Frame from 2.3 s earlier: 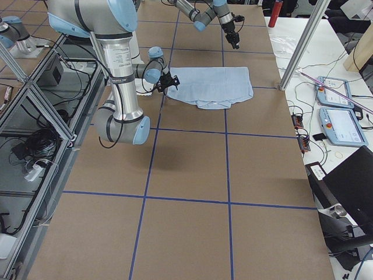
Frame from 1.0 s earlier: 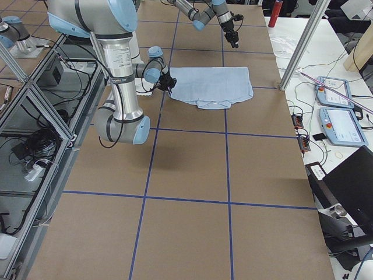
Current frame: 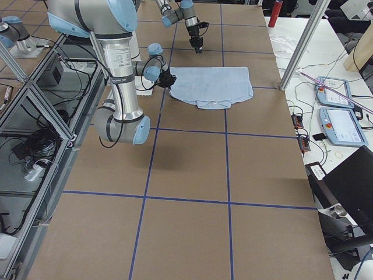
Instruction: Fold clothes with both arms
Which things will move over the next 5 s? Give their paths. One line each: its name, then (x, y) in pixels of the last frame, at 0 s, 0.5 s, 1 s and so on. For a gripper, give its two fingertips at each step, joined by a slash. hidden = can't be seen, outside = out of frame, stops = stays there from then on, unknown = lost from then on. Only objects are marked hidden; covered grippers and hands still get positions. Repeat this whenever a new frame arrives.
light blue shirt: (210, 86) (210, 86) (210, 86) (210, 86) (210, 86) (209, 85) (210, 85) (213, 86) (217, 86) (221, 86) (224, 86)
robot's left gripper: (198, 53)/(202, 53) (180, 63)/(183, 63) (172, 67)/(176, 68) (169, 69)/(173, 70) (173, 69)/(173, 69) (174, 64)/(174, 64) (172, 54)/(172, 54) (199, 53)/(199, 53) (224, 58)/(224, 58) (238, 64)/(238, 64) (240, 67)/(240, 67)
robot's right gripper: (171, 90)/(170, 90) (170, 90)/(170, 90) (170, 90)/(170, 90) (170, 90)/(170, 90) (170, 90)/(170, 90) (169, 88)/(169, 88) (166, 78)/(166, 78) (193, 75)/(193, 75) (221, 80)/(221, 80) (237, 87)/(237, 87) (242, 91)/(241, 91)

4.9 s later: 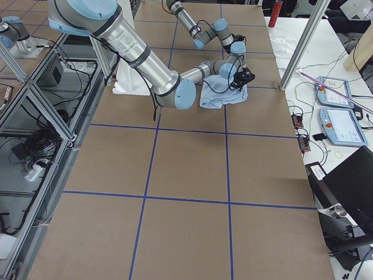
robot's left gripper: (240, 67)/(240, 67) (242, 65)/(244, 65) (244, 58)/(248, 59) (238, 41)/(238, 44) (238, 18)/(236, 21) (236, 1)/(234, 4) outside outside stops
robot's right gripper: (241, 91)/(241, 91) (246, 89)/(243, 91) (257, 90)/(247, 97) (254, 105)/(247, 115) (242, 130)/(240, 143) (225, 158)/(225, 175) (213, 161)/(213, 179) (208, 162)/(209, 180) (201, 166)/(202, 185) (202, 164)/(203, 183) (207, 160)/(207, 179)

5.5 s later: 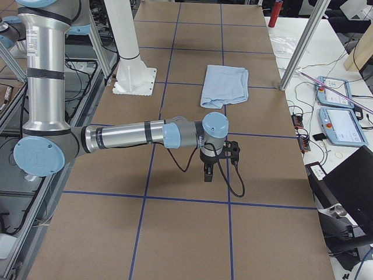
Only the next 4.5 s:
robot's right gripper: (207, 160)/(207, 179) (211, 155)/(211, 174) (213, 153)/(214, 172) (214, 151)/(215, 170) (214, 149)/(215, 168) stops

